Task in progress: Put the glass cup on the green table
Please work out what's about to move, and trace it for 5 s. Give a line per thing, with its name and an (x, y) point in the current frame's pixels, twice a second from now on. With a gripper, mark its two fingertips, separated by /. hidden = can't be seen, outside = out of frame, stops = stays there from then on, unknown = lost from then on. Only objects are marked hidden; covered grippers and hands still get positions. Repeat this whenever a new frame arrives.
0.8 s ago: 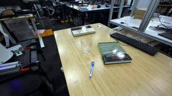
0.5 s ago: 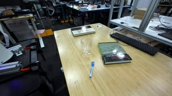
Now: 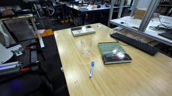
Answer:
clear stemmed glass cup: (86, 46) (86, 46) (86, 46) (86, 46) (86, 46) (86, 46) (86, 46) (86, 46) (86, 46) (86, 46) (88, 43)
gripper: (29, 9)/(26, 9) (36, 7)/(31, 8) (65, 5)/(53, 7) (75, 14)/(63, 15) (79, 18)/(67, 19) (82, 27)/(70, 27) (88, 36)/(76, 35) (87, 40)/(76, 39) (85, 43)/(77, 41) (82, 43)/(80, 42) (84, 39)/(83, 39)

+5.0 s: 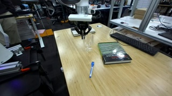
clear stemmed glass cup: (88, 43) (92, 32) (99, 31) (107, 32) (109, 37) (110, 39) (109, 39) (109, 38) (107, 38) stops
gripper: (84, 39)/(83, 39) (87, 29)/(86, 29) (95, 28)/(94, 28) (104, 28)/(102, 28) (106, 36)/(105, 36) (106, 35)/(105, 35) (106, 35)/(105, 35) (106, 34)/(105, 34) (107, 34)/(103, 34) (109, 33)/(100, 32) (109, 32)/(99, 31)

